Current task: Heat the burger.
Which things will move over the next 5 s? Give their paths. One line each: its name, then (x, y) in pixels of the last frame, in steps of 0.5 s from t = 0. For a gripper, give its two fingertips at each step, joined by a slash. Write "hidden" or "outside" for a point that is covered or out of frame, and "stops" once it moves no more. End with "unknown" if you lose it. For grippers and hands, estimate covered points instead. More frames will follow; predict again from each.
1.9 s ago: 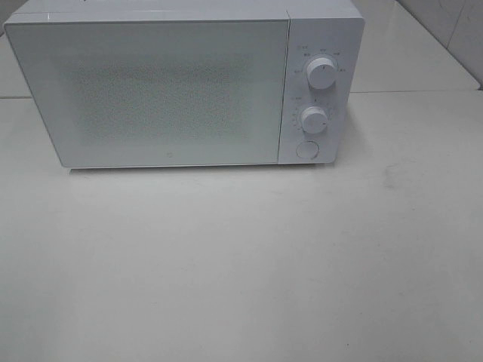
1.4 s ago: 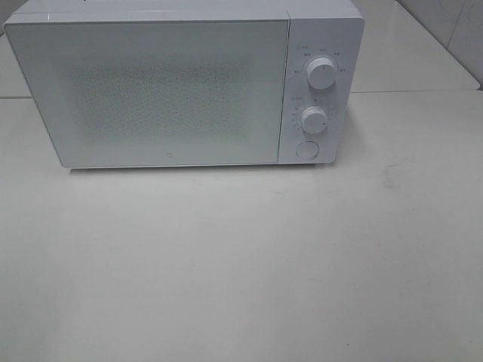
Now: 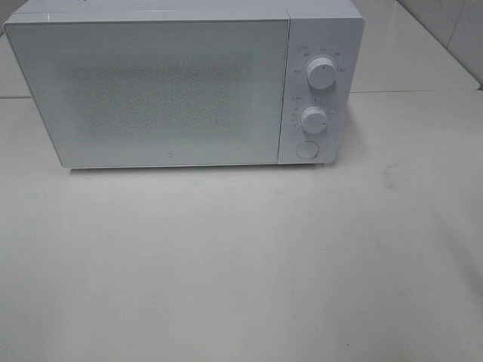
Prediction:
black robot gripper: outside (447, 91)/(453, 88) (427, 111)/(434, 108) (384, 144)/(391, 142) (326, 170)/(332, 169) (318, 170)/(324, 170) (333, 161)/(338, 163) (352, 171)/(353, 177) (336, 162)/(337, 167) (320, 155)/(321, 160) (309, 150)/(309, 155)

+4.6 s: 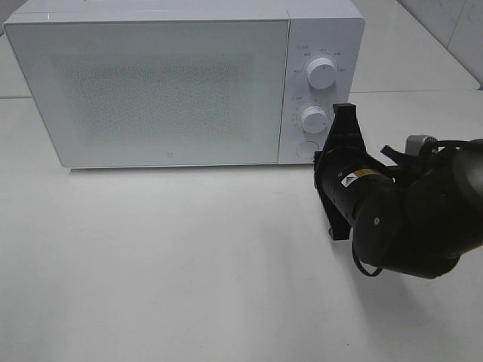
white microwave door: (157, 94) (157, 94) (157, 94) (157, 94) (157, 95) (156, 97) (138, 132) (93, 165) (67, 181) (62, 183) (62, 183)
black robot gripper: (317, 153)/(318, 158) (306, 149)/(307, 155) (305, 147)/(306, 152) (306, 146)/(306, 152) (304, 146)/(305, 152) (303, 146)/(304, 152) (303, 146)/(303, 152) (303, 146)/(303, 151) (302, 143)/(302, 148) (292, 148)/(294, 153) (287, 166)/(290, 170)

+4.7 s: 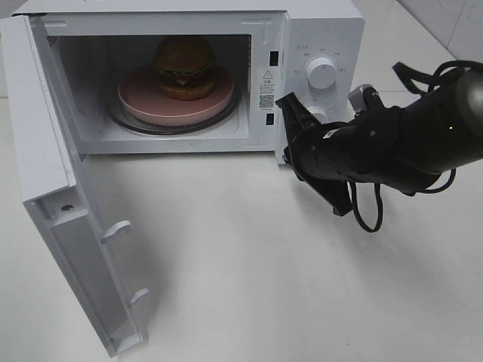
black robot gripper: (286, 152)/(288, 158) (287, 175)/(292, 178) (292, 188)/(298, 196) (311, 160)/(317, 201) (299, 145)/(311, 198) (288, 131)/(305, 195) (246, 120)/(262, 178) (216, 113)/(228, 166) (199, 108)/(208, 157) (185, 102)/(191, 148) (184, 100)/(189, 145)

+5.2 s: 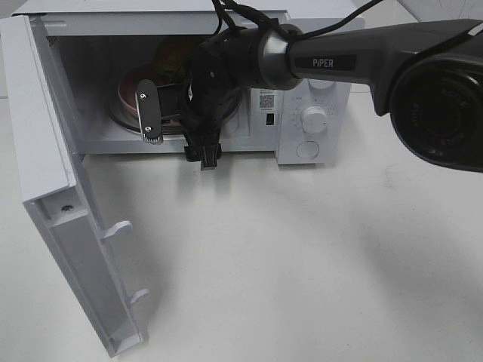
pink plate: (176, 95) (176, 95) (182, 96) (185, 100) (182, 109) (179, 119) (189, 129) (214, 139) (254, 152) (302, 165) (368, 165)
burger: (185, 68) (185, 68) (195, 68) (200, 71) (199, 78) (198, 85) (209, 94) (234, 101) (272, 110) (320, 118) (387, 115)
black robot gripper: (183, 100)/(189, 143) (188, 107)/(192, 138) (192, 114)/(195, 131) (196, 123)/(197, 131) (198, 134)/(199, 143) (200, 146)/(201, 154) (215, 158)/(217, 167) (249, 170)/(251, 178) (301, 186)/(303, 195) (362, 202)/(365, 212) (432, 205)/(435, 215)

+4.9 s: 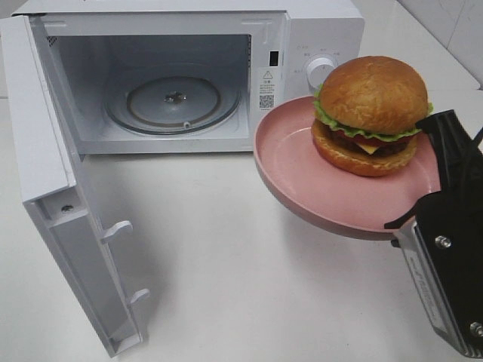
pink plate: (353, 167) (429, 161) hidden hidden hidden hidden hidden hidden (474, 256) stops
burger: (371, 116) (451, 111) hidden hidden hidden hidden hidden hidden hidden hidden hidden
black robot gripper: (420, 206)/(423, 216) (481, 202)/(481, 212) outside outside outside outside outside (472, 268)/(474, 276) (460, 279)/(463, 286) (459, 272)/(456, 292) (456, 250)/(453, 292)

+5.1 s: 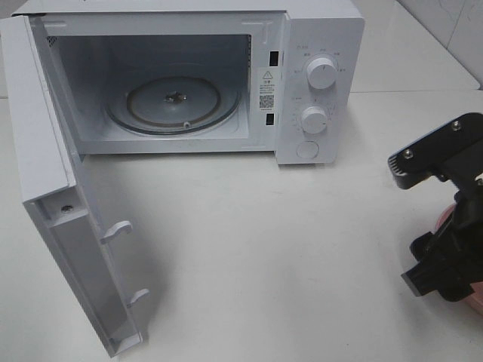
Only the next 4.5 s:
black robot gripper: (455, 245)/(453, 292) (480, 225)/(478, 273) outside outside outside outside outside outside outside outside

